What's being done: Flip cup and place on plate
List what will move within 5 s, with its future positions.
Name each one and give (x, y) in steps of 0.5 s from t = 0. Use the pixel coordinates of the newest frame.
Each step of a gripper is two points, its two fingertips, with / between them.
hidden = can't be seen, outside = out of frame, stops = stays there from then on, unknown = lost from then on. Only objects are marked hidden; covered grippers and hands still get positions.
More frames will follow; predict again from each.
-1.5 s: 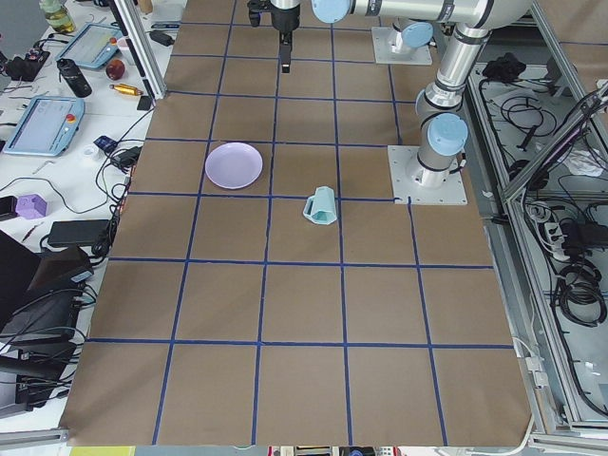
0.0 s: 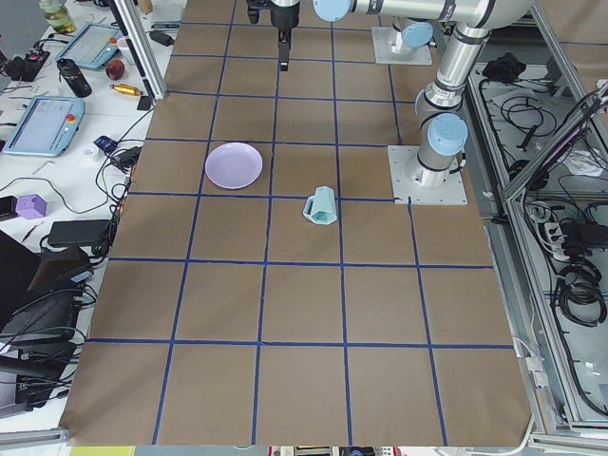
robot gripper: (284, 71)/(284, 61) (284, 90)/(284, 79) (283, 108)/(283, 96) (284, 132)/(283, 120) (289, 158)/(286, 145) (297, 177)/(295, 162) (305, 196)/(304, 180) (313, 209)/(313, 190) (320, 218)/(321, 198) (321, 214)/(322, 195) (322, 207)/(323, 196)

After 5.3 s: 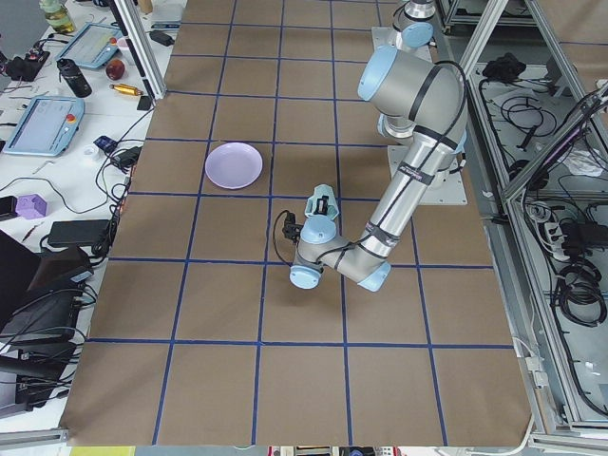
light blue cup: (322, 203) (304, 189) (285, 176) (267, 162) (247, 151) (231, 144) (227, 149) (227, 152) stops
robot gripper: (323, 203)/(324, 197) (303, 188)/(304, 182) (283, 174)/(283, 168) (263, 159)/(263, 153) (245, 146)/(247, 141) (231, 138)/(234, 134) (228, 144)/(233, 140) (229, 146)/(234, 142) (230, 148)/(234, 144) (231, 150)/(235, 146) (232, 142)/(240, 134)

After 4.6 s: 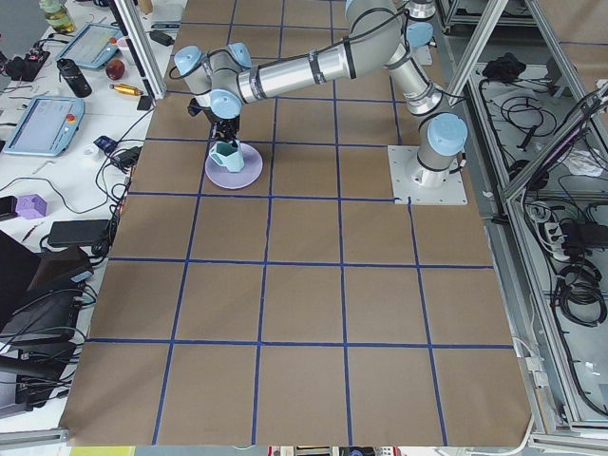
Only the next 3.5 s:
robot gripper: (231, 150)/(236, 146) (233, 140)/(242, 130) (235, 130)/(248, 113) (247, 112)/(261, 92) (270, 85)/(281, 65) (288, 66)/(295, 47) (290, 69)/(294, 55) (292, 73)/(293, 63)

